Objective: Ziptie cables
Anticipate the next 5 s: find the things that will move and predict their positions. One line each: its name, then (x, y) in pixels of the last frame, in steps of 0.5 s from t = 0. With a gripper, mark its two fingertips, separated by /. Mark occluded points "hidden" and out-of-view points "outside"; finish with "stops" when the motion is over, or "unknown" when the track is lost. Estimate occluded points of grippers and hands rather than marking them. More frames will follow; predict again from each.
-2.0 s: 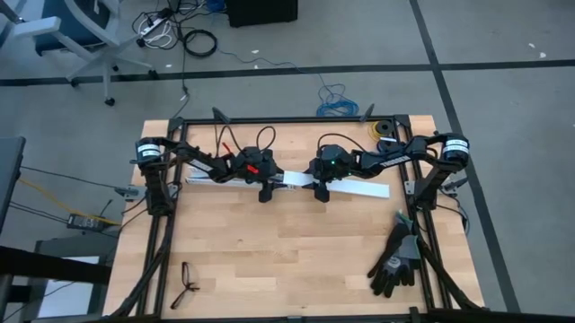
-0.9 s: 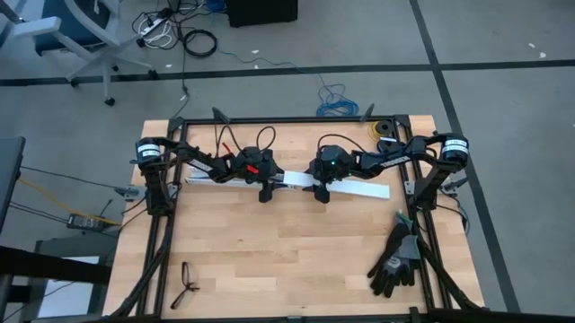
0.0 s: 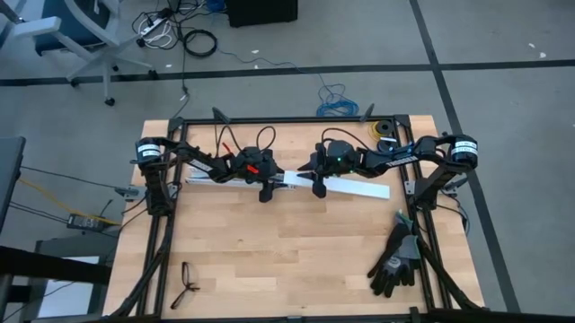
robot's right gripper: (297, 175)/(297, 170) (296, 176)/(296, 174) (296, 177)/(296, 173) (296, 176)/(296, 173) (296, 176)/(296, 173) (296, 177)/(296, 174) (288, 179)/(288, 179) (286, 176)/(286, 176) (290, 179)/(290, 179) stops

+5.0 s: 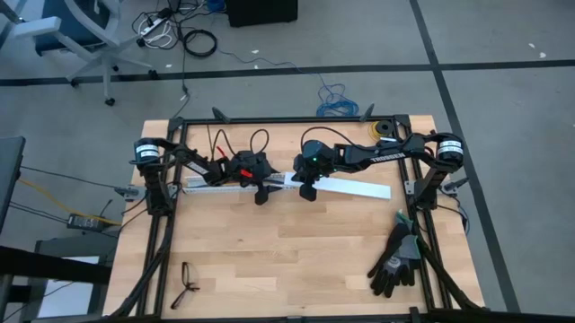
white duct cover: (337, 186) (338, 186) (332, 182) (332, 182) (332, 182) (332, 183) (331, 183) (329, 183) (327, 183) (325, 188) (323, 192)
robot's left gripper: (281, 174)/(282, 188) (281, 176)/(282, 188) (282, 177)/(282, 189) (282, 177)/(282, 189) (281, 175)/(282, 190) (274, 178)/(275, 194) (273, 179)/(274, 191) (273, 179)/(274, 190) (272, 179)/(273, 192) (271, 183)/(271, 198) (263, 182)/(264, 197)
robot's right gripper: (291, 179)/(291, 179) (290, 181)/(290, 181) (282, 183)/(282, 183) (282, 183)/(282, 183) (283, 184)/(283, 184) (283, 183)/(283, 183) (280, 183)/(280, 183) (262, 184)/(262, 184) (266, 183)/(266, 183) (271, 182)/(271, 182) (275, 181)/(275, 181)

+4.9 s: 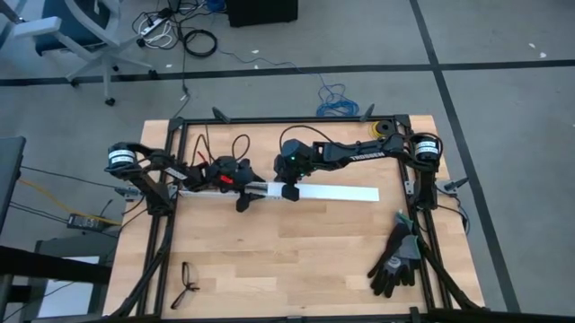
white duct cover: (323, 192) (323, 190) (323, 189) (320, 187) (316, 185) stops
robot's left gripper: (266, 182)/(266, 197) (261, 183)/(261, 198) (261, 185)/(261, 197) (261, 184)/(262, 196) (261, 183)/(262, 195) (265, 181)/(266, 193) (265, 179)/(267, 195) (254, 181)/(255, 198) (252, 179)/(254, 195) (256, 181)/(258, 194) (257, 181)/(258, 192)
robot's right gripper: (274, 180)/(274, 180) (277, 189)/(277, 189) (273, 189)/(273, 189) (257, 188)/(257, 188) (278, 185)/(278, 185) (269, 186)/(269, 186) stops

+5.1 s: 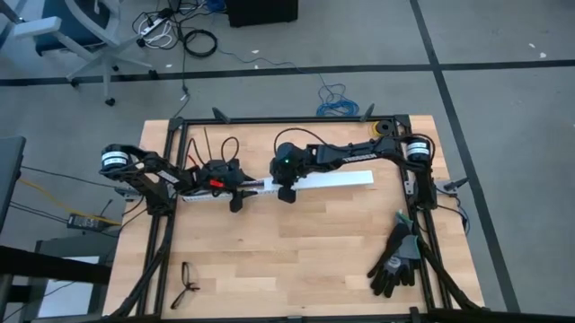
slotted cable duct with wires: (240, 188) (241, 187) (244, 186) (243, 186) (252, 185) stops
robot's left gripper: (256, 181)/(258, 193) (258, 180)/(259, 192) (262, 178)/(263, 189) (261, 178)/(263, 189) (270, 177)/(271, 188) (272, 176)/(273, 187) (270, 176)/(272, 191) (263, 178)/(265, 192) stops

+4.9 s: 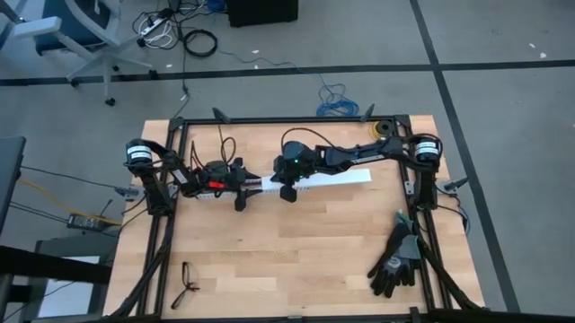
white duct cover: (316, 179) (316, 179) (309, 182) (306, 183) (308, 183) (313, 181) (319, 180) (323, 179) (326, 178) stops
slotted cable duct with wires: (252, 186) (252, 186) (245, 188) (243, 188) (244, 188) (249, 187) (254, 185) (260, 184) (267, 184) (272, 183) (272, 184)
robot's left gripper: (260, 180)/(262, 192) (260, 180)/(262, 193) (254, 180)/(255, 197) (249, 179)/(250, 196) (248, 180)/(250, 197) (249, 179)/(251, 195) (259, 182)/(260, 195) (275, 178)/(276, 191) (280, 178)/(282, 190) (281, 177)/(281, 193) (264, 181)/(264, 197)
robot's right gripper: (270, 181)/(270, 181) (275, 182)/(275, 182) (275, 182)/(275, 182) (274, 183)/(274, 183) (274, 183)/(274, 183) (276, 184)/(276, 184) (276, 185)/(276, 185) (285, 183)/(285, 183) (279, 185)/(279, 185) stops

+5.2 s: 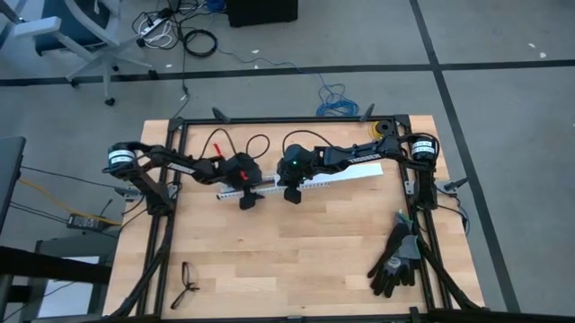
robot's left gripper: (263, 181)/(264, 198) (262, 176)/(265, 193) (269, 176)/(272, 193) (269, 178)/(271, 192) stops
robot's right gripper: (281, 185)/(281, 185) (280, 185)/(280, 185) (280, 185)/(280, 185) (280, 185)/(280, 185) (281, 185)/(281, 185) (294, 184)/(294, 184) (280, 180)/(280, 180) (283, 180)/(283, 180) (283, 180)/(283, 180) (284, 179)/(284, 179) (291, 181)/(291, 181)

